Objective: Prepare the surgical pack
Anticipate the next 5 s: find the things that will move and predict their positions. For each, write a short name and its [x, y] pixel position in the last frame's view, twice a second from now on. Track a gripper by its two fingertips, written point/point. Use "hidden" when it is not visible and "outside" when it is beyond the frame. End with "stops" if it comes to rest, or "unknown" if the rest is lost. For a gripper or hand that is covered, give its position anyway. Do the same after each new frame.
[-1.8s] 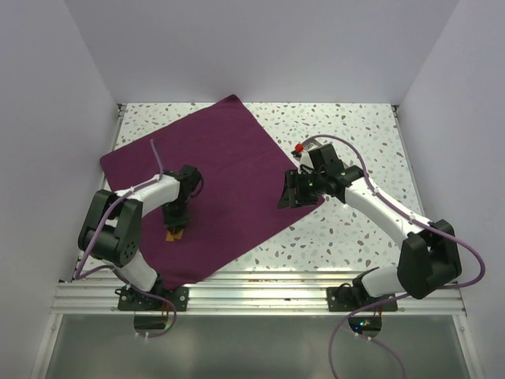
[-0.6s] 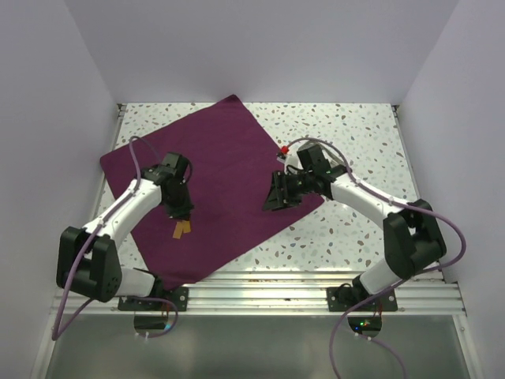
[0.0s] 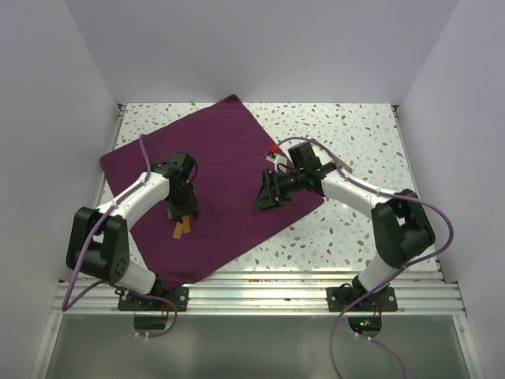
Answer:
tan bandage strip: [186, 224] [186, 224] [186, 224] [186, 225] [194, 221] [218, 209] [235, 202] [243, 202] [246, 202] [248, 205] [289, 188]
robot's left gripper: [183, 221]/[195, 218] [186, 219]/[192, 218] [187, 221]/[192, 221] [187, 223]/[191, 223] [192, 221]/[192, 221] [216, 203]/[216, 203] [238, 198]/[238, 198] [241, 198]/[241, 198] [242, 199]/[242, 199] [240, 200]/[243, 199] [200, 192]/[219, 187]
robot's right gripper: [253, 208]/[261, 209] [256, 214]/[264, 215] [256, 215]/[264, 216] [257, 216]/[264, 217] [256, 215]/[263, 216] [248, 208]/[256, 210] [240, 204]/[243, 206] [239, 204]/[239, 205] [241, 204]/[239, 205] [244, 211]/[244, 211] [290, 169]/[290, 169]

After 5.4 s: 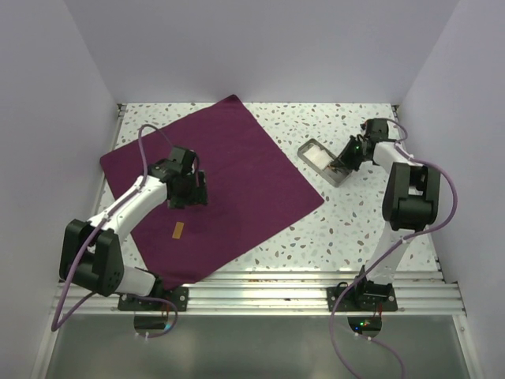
tan bandage strip: [178, 230] [178, 230] [178, 230] [178, 230] [180, 229] [181, 222] [205, 212] [215, 212] [216, 211] [225, 205] [252, 190]
robot's left gripper: [184, 206]/[205, 203] [168, 211]/[190, 208] [168, 220]/[184, 218] [169, 234]/[184, 232] [176, 232]/[183, 230] [180, 224]/[184, 223] [207, 216]/[211, 216] [214, 215]/[217, 215] [215, 215]/[218, 214] [208, 214]/[223, 211] [194, 208]/[210, 204]
robot's right gripper: [331, 165]/[331, 165] [332, 168]/[338, 172] [279, 178]/[288, 179] [283, 194]/[292, 194] [283, 194]/[290, 194] [268, 200]/[275, 200] [226, 198]/[234, 201] [215, 203]/[223, 205] [214, 207]/[219, 208] [215, 206]/[215, 206] [296, 156]/[296, 156]

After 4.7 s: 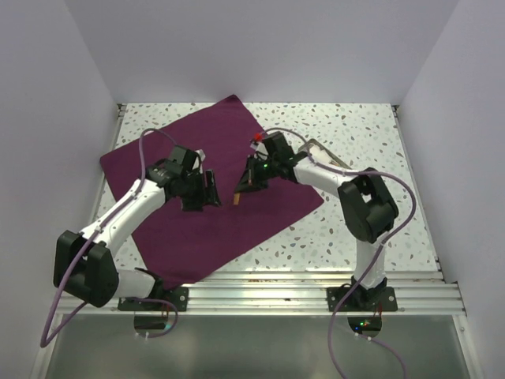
purple cloth: [209, 189] [210, 189] [210, 189] [212, 189] [219, 189] [223, 189] stops
metal tray: [324, 162] [324, 162] [324, 162] [324, 162] [324, 162] [326, 162] [331, 161] [301, 165] [258, 170] [229, 184] [225, 194]
tan bandage strip: hidden hidden hidden [331, 169] [331, 169] [333, 170] [344, 176] [319, 176] [279, 174] [252, 183] [247, 192]
tan bandage strip: [237, 197] [266, 183] [295, 170] [320, 159] [320, 159] [322, 159] [336, 164] [309, 168] [266, 172] [238, 184] [233, 194]
white gauze pad: [318, 157] [318, 157] [318, 157] [318, 157] [318, 157] [320, 158] [333, 161] [305, 166] [262, 171] [234, 184] [229, 195]
robot's left gripper: [203, 209]/[220, 205] [197, 213]/[212, 209] [207, 213]/[220, 210] [219, 214]/[231, 211] [230, 214]/[241, 211] [234, 212]/[245, 210] [245, 206]/[256, 204] [237, 216]/[249, 214] [205, 185]/[223, 181] [169, 179]/[187, 171] [185, 175]/[201, 168]
robot's right gripper: [237, 190]/[237, 190] [319, 141]/[319, 141] [319, 152]/[325, 155] [338, 162]/[346, 166] [341, 175]/[351, 181] [346, 180]/[348, 182] [352, 182]/[352, 182] [349, 175]/[349, 175] [288, 161]/[288, 161] [254, 186]/[254, 186] [250, 189]/[259, 188]

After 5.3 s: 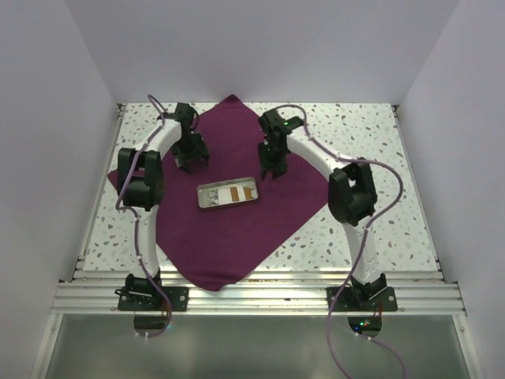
purple cloth: [224, 190] [241, 190] [257, 190] stops
metal tray: [227, 193] [245, 193] [262, 193] [267, 193] [267, 193] [267, 193] [263, 190] [257, 185] stops
tan bandage strip: [248, 193] [265, 192] [283, 192] [289, 191] [289, 191] [289, 191] [285, 190] stops
tan bandage strip: [234, 193] [252, 193] [269, 193] [275, 193] [275, 193] [275, 193] [272, 190] [266, 186] stops
white gauze pad: [230, 194] [248, 194] [265, 194] [271, 193] [271, 193] [271, 193] [268, 190] [261, 185] stops
robot's left gripper: [191, 171]/[207, 164] [201, 170]/[216, 162] [225, 172]/[239, 164] [195, 169]/[210, 162] [194, 195]/[207, 189] [193, 189]/[208, 182] [182, 181]/[198, 174] [180, 180]/[196, 173] [180, 180]/[196, 173] [181, 181]/[197, 174] [180, 186]/[196, 178]
robot's right gripper: [264, 179]/[273, 178] [298, 181]/[298, 181] [331, 183]/[331, 183] [334, 183]/[335, 184] [302, 186]/[312, 187] [291, 191]/[299, 191] [293, 191]/[293, 191] [285, 188]/[285, 188] stops

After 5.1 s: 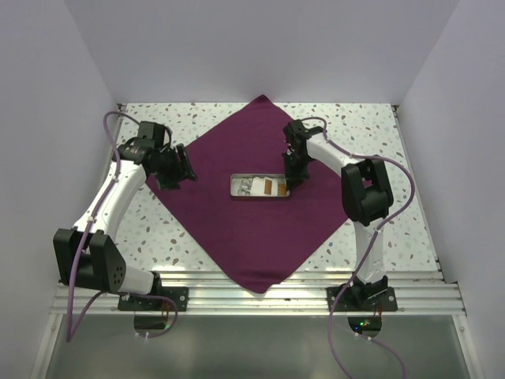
purple cloth: [261, 190] [261, 190] [261, 190] [261, 190] [261, 190] [261, 189] [261, 179] [261, 172] [261, 167] stops
robot's left gripper: [180, 186]/[196, 179] [180, 187]/[197, 179] [178, 185]/[195, 177] [176, 189]/[194, 180] [174, 193]/[191, 183] [174, 197]/[192, 187] [174, 193]/[192, 183] [174, 194]/[192, 185] [173, 193]/[191, 184] stops
robot's right gripper: [289, 189]/[289, 189] [285, 190]/[295, 190] [291, 212]/[308, 209] [264, 292]/[273, 276] [259, 298]/[265, 286] [258, 278]/[258, 278] [255, 202]/[255, 202] [245, 149]/[245, 149] [259, 135]/[259, 135] [264, 143]/[264, 143] [263, 140]/[263, 140]

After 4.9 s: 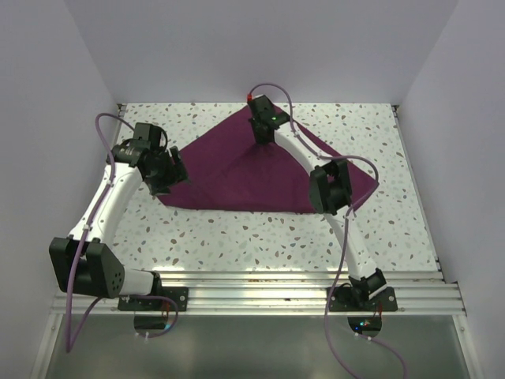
robot's left gripper: [170, 191]/[189, 182] [170, 191]/[189, 182] [170, 192]/[189, 183] [186, 188]/[190, 186] [184, 205]/[184, 205] [173, 205]/[173, 205] [173, 205]/[173, 205] [155, 194]/[160, 191] [146, 185]/[159, 176] [141, 188]/[157, 176] [142, 185]/[155, 174]
robot's right gripper: [264, 140]/[264, 140] [261, 136]/[261, 136] [263, 140]/[263, 140] [262, 141]/[262, 141] [261, 141]/[261, 141] [261, 141]/[261, 141] [260, 141]/[261, 141] [260, 141]/[261, 141] [256, 138]/[270, 135] [247, 143]/[250, 143] [216, 198]/[216, 198]

